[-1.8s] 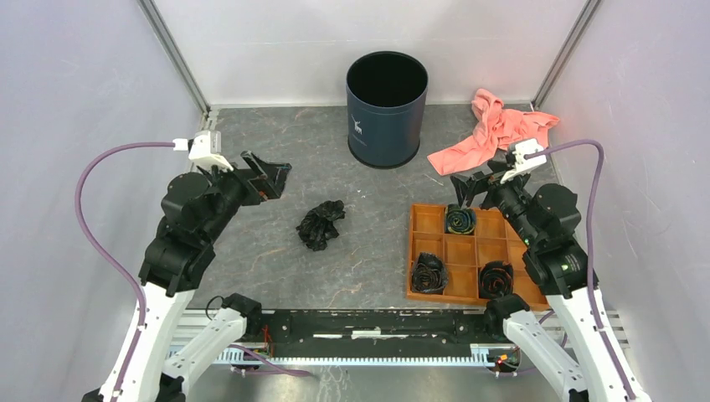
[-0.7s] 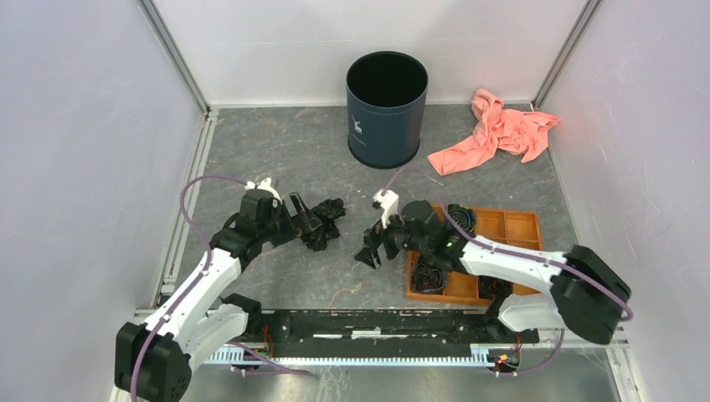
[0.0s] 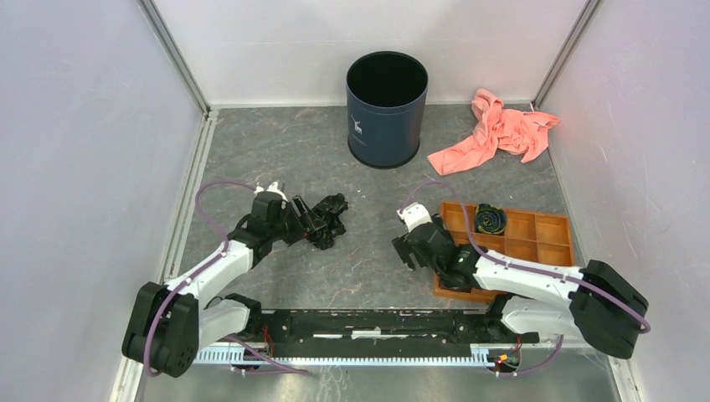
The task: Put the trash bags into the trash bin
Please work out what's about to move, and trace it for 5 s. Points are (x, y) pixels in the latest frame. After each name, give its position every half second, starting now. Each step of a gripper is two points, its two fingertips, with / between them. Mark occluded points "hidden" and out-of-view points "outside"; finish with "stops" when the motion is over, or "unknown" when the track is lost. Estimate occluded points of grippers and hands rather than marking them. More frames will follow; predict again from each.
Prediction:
black trash bag: (326, 221) (330, 222) (330, 223) (330, 191) (356, 216) (364, 232) (370, 244) (364, 244) (363, 241) (326, 161) (346, 184)
robot's left gripper: (309, 232)/(324, 223) (320, 226)/(320, 226) (319, 230)/(319, 230) (310, 194)/(310, 194) (297, 217)/(310, 212) (315, 235)/(332, 225) (340, 246)/(351, 240) (346, 239)/(349, 237) (342, 233)/(342, 233) (303, 160)/(306, 159) (291, 212)/(315, 208)
robot's right gripper: (407, 253)/(432, 237) (366, 237)/(388, 217) (335, 216)/(348, 196) (344, 184)/(344, 184) (376, 245)/(376, 245) (377, 243)/(377, 243) (397, 259)/(398, 257) (380, 251)/(391, 235) (386, 228)/(386, 228) (357, 169)/(357, 169) (396, 216)/(396, 216)

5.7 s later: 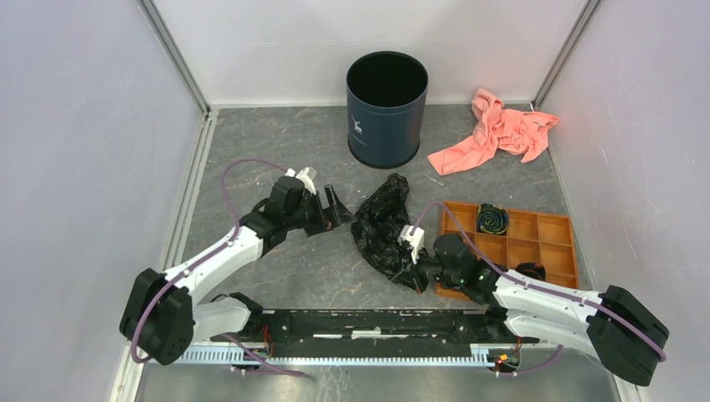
black trash bag: (382, 228) (382, 227) (379, 223) (363, 221) (346, 215) (351, 230) (372, 227) (383, 241) (375, 248) (374, 248) (366, 238)
robot's left gripper: (334, 226)/(355, 219) (351, 238)/(369, 229) (351, 248)/(365, 245) (350, 241)/(350, 241) (336, 224)/(336, 224) (321, 212)/(322, 212) (302, 209)/(328, 205) (310, 246)/(336, 242) (316, 241)/(333, 233) (327, 247)/(337, 242) (318, 156)/(318, 156)
robot's right gripper: (392, 279)/(392, 279) (389, 276)/(389, 276) (388, 262)/(388, 262) (393, 237)/(393, 237) (391, 249)/(391, 249) (392, 242)/(392, 242) (416, 195)/(416, 195) (433, 202)/(433, 202) (427, 210)/(427, 210) (422, 211)/(422, 211) (423, 162)/(423, 162)

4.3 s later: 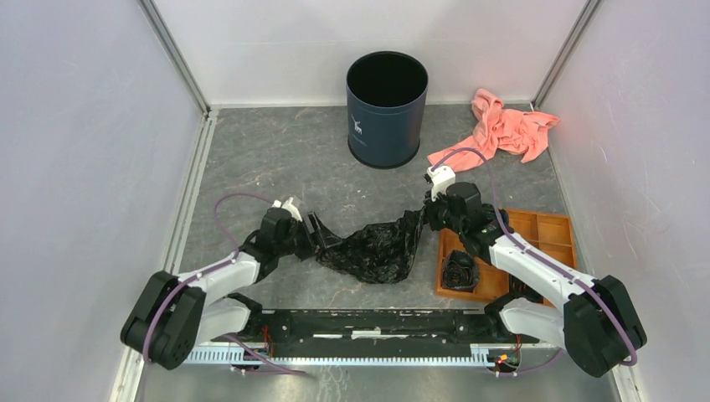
black trash bag: (375, 250) (373, 243) (354, 228) (335, 215) (312, 230) (293, 228) (315, 228) (341, 223) (363, 214) stops
robot's left gripper: (325, 248)/(340, 240) (331, 225)/(331, 225) (293, 178)/(293, 178) (283, 165)/(283, 165) (285, 193)/(285, 193) (302, 192)/(302, 192) (310, 189)/(310, 189) (304, 185)/(323, 182) (308, 225)/(326, 221) (325, 217)/(338, 215) (337, 215)/(350, 213)
robot's right gripper: (424, 210)/(424, 210) (422, 205)/(422, 205) (420, 170)/(420, 170) (410, 167)/(410, 167) (407, 218)/(424, 203) (372, 237)/(387, 212) (328, 222)/(346, 200) (371, 183)/(371, 183) (400, 188)/(400, 188) (397, 194)/(397, 194) (392, 196)/(392, 196)

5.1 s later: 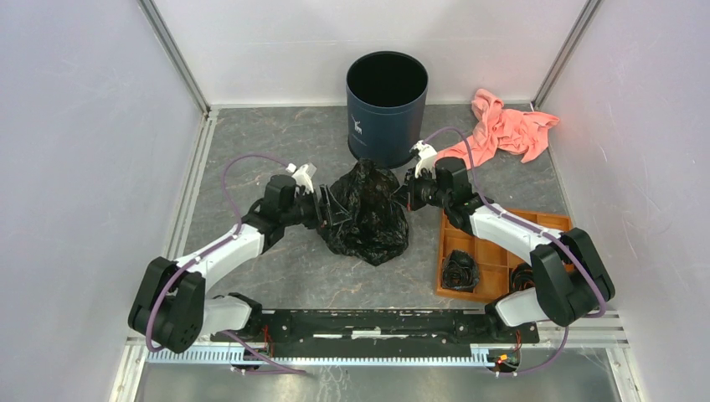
black trash bag: (366, 214) (364, 210) (335, 112) (342, 213) (341, 183) (333, 192) (331, 226) (315, 198) (321, 173) (310, 177) (298, 188)
robot's left gripper: (336, 219)/(351, 216) (333, 205)/(333, 205) (281, 173)/(281, 173) (280, 155)/(280, 155) (281, 234)/(281, 234) (292, 169)/(292, 169) (258, 183)/(258, 183) (273, 155)/(273, 155) (250, 148)/(250, 148) (211, 135)/(211, 135) (229, 136)/(229, 136)
robot's right gripper: (392, 196)/(392, 196) (397, 188)/(397, 188) (417, 157)/(417, 157) (406, 145)/(406, 145) (399, 257)/(399, 257) (386, 151)/(386, 151) (393, 194)/(393, 194) (394, 199)/(394, 199) (392, 189)/(392, 189) (379, 153)/(379, 153) (378, 157)/(378, 157)

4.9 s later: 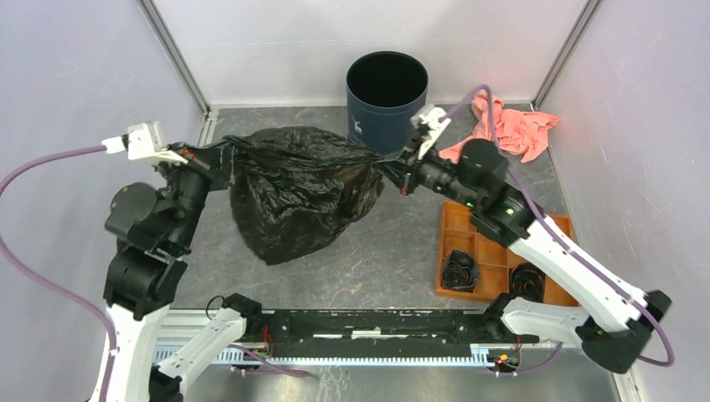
black trash bag: (297, 189) (302, 182) (281, 196) (257, 210) (256, 212) (259, 209) (266, 193) (247, 171) (221, 182) (204, 189) (205, 185)
dark blue trash bin: (386, 109) (386, 109) (386, 109) (386, 109) (386, 109) (373, 122) (375, 148) (362, 193) stops
robot's left gripper: (233, 136)/(233, 136) (212, 137)/(212, 137) (223, 150)/(223, 150) (229, 156)/(229, 156) (240, 156)/(240, 156) (242, 151)/(242, 151) (224, 138)/(224, 138) (172, 123)/(172, 123) (146, 108)/(146, 108) (143, 93)/(143, 93) (141, 91)/(141, 91)
robot's right gripper: (373, 161)/(373, 161) (365, 173)/(366, 171) (371, 151)/(401, 132) (401, 83)/(436, 84) (406, 85)/(434, 89) (416, 92)/(420, 93) (414, 112)/(414, 112) (395, 152)/(399, 150) (367, 162)/(389, 141) (310, 209)/(323, 182) (281, 218)/(290, 184)

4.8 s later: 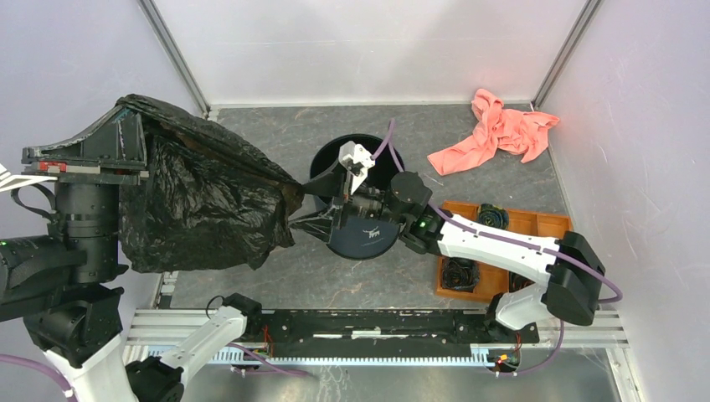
black trash bag: (201, 189) (214, 177) (240, 154) (340, 131) (345, 141) (346, 147) (345, 149) (343, 150) (334, 150) (335, 154) (344, 158)
robot's left gripper: (138, 92)/(138, 92) (144, 86)/(144, 86) (164, 77)/(164, 77) (254, 57)/(254, 57) (284, 80)/(284, 80) (276, 88)/(276, 88) (272, 109)/(272, 109) (263, 117)/(263, 117) (262, 120)/(262, 120) (271, 127)/(271, 127) (300, 124)/(300, 124)
robot's right gripper: (289, 221)/(297, 189) (273, 197)/(287, 167) (296, 154)/(296, 154) (389, 109)/(389, 109) (372, 114)/(372, 114) (352, 82)/(352, 82) (359, 131)/(359, 131) (390, 132)/(422, 107) (369, 172)/(386, 154) (365, 186)/(379, 174) (381, 167)/(410, 138)

